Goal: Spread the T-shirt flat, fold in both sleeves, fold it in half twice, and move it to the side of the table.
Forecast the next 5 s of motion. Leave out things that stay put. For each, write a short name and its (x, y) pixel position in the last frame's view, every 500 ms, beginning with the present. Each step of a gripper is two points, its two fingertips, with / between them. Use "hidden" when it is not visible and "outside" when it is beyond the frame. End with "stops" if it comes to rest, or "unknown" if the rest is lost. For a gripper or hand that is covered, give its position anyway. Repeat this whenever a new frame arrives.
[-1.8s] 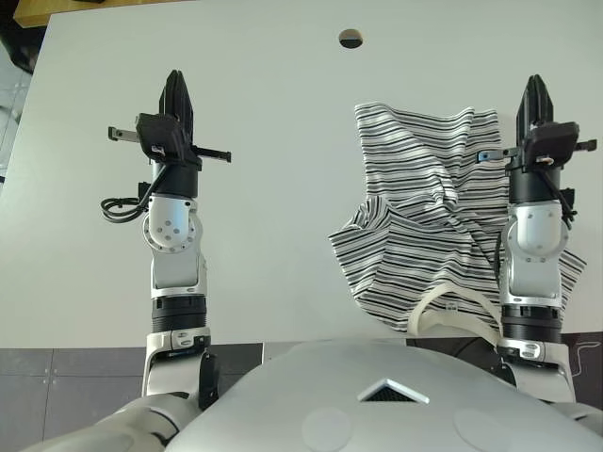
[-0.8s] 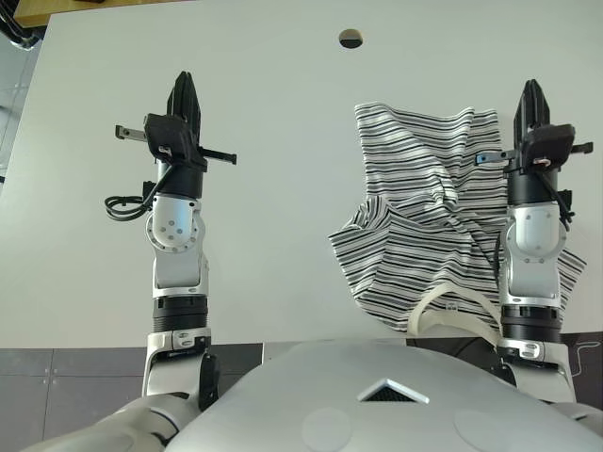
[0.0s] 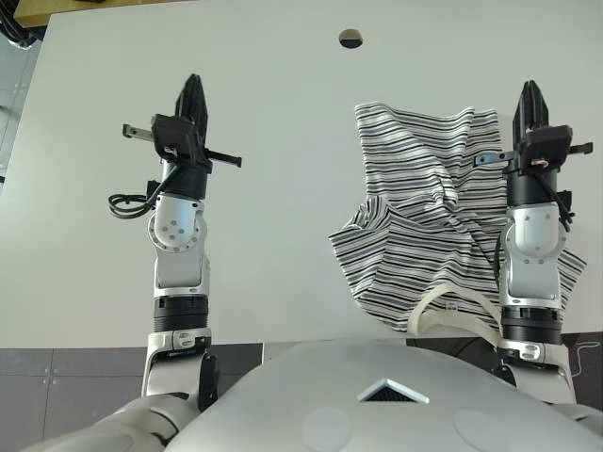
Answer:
black and white striped T-shirt: (446, 226) (446, 226) (440, 226) (410, 224) (381, 222) (381, 222) (354, 199) (342, 191) stops
left gripper: (193, 74)/(198, 75) (292, 171)/(294, 173) (368, 234)/(368, 238) (350, 166)/(352, 170) (333, 98)/(336, 103) (352, 102)/(355, 105) (291, 101)/(293, 105) (257, 23)/(277, 37) (236, 87)/(251, 98) (218, 186)/(223, 191) (214, 228)/(218, 235)
right gripper: (528, 81)/(533, 80) (513, 76)/(519, 75) (502, 73)/(508, 72) (506, 78)/(512, 77) (510, 82)/(515, 81) (501, 80)/(507, 78) (499, 81)/(505, 80) (500, 84)/(506, 83) (511, 93)/(517, 92) (524, 104)/(530, 103) (529, 107)/(535, 106)

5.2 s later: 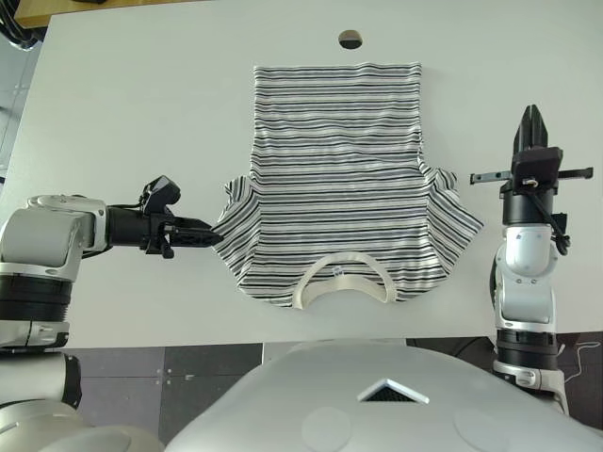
left gripper: (216, 229)/(223, 239) (227, 227)/(226, 231) (250, 208)/(251, 213) (276, 187)/(281, 196) (302, 165)/(312, 179) (308, 166)/(317, 177) (310, 173)/(315, 180) (311, 179)/(313, 183) (306, 172)/(308, 177) (264, 244)/(266, 266) (277, 253)/(275, 271)
right gripper: (529, 105)/(534, 105) (527, 105)/(533, 105) (518, 126)/(525, 123) (495, 176)/(505, 168) (473, 226)/(486, 214) (461, 232)/(472, 221) (453, 227)/(460, 218) (444, 221)/(448, 215) (378, 243)/(383, 232) (431, 246)/(451, 208) (419, 264)/(430, 233)

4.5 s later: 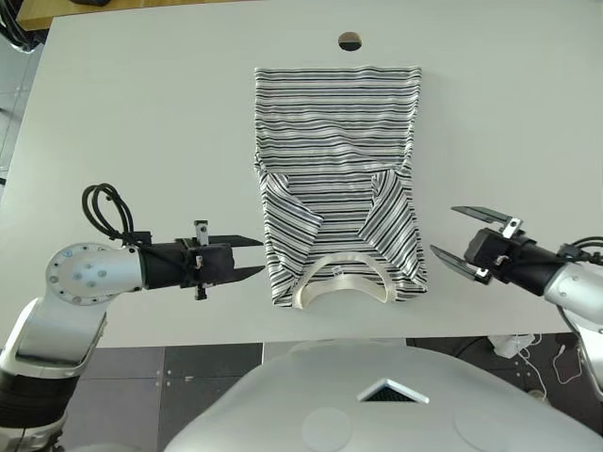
black and white striped T-shirt: (338, 183) (338, 182) (337, 181) (337, 181) (335, 182) (339, 153) (337, 153) (337, 153) (344, 164) (340, 211) (340, 211)
left gripper: (264, 244)/(266, 266) (277, 253)/(275, 271) (290, 262)/(285, 276) (288, 248)/(285, 255) (277, 202)/(276, 208) (280, 89)/(282, 96) (220, 51)/(250, 56) (338, 174)/(340, 178) (292, 197)/(293, 201) (285, 183)/(286, 186) (277, 210)/(279, 238)
right gripper: (431, 246)/(451, 208) (419, 264)/(430, 233) (407, 283)/(408, 259) (406, 269)/(405, 261) (408, 243)/(410, 234) (416, 102)/(420, 94) (425, 83)/(439, 73) (401, 116)/(404, 112) (418, 181)/(419, 175) (360, 279)/(359, 274) (414, 248)/(418, 223)

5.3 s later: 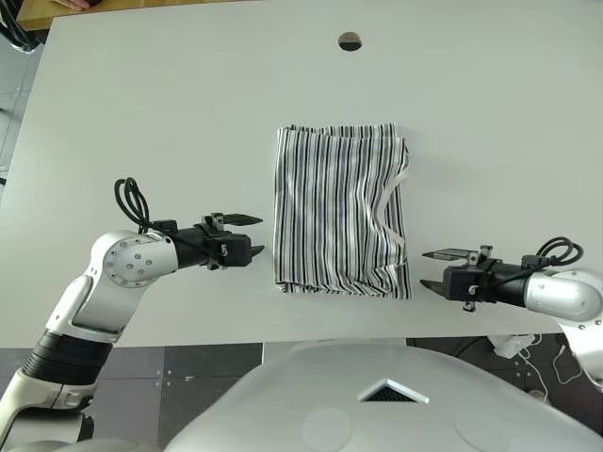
black and white striped T-shirt: (340, 211) (340, 211) (336, 207) (332, 203) (329, 194) (327, 183) (342, 169) (428, 143) (463, 133) stops
left gripper: (263, 220)/(265, 247) (286, 238)/(278, 268) (281, 225)/(274, 246) (276, 212)/(271, 223) (263, 170)/(261, 178) (248, 122)/(250, 127) (235, 82)/(239, 86) (231, 80)/(235, 83) (222, 76)/(227, 79) (210, 72)/(216, 74) (199, 68)/(204, 69)
right gripper: (419, 281)/(422, 254) (388, 291)/(387, 261) (384, 262)/(383, 240) (380, 233)/(380, 219) (371, 192)/(372, 182) (360, 148)/(362, 140) (369, 115)/(373, 109) (455, 123)/(459, 118) (515, 108)/(519, 103) (557, 77)/(560, 73) (600, 46)/(601, 43)

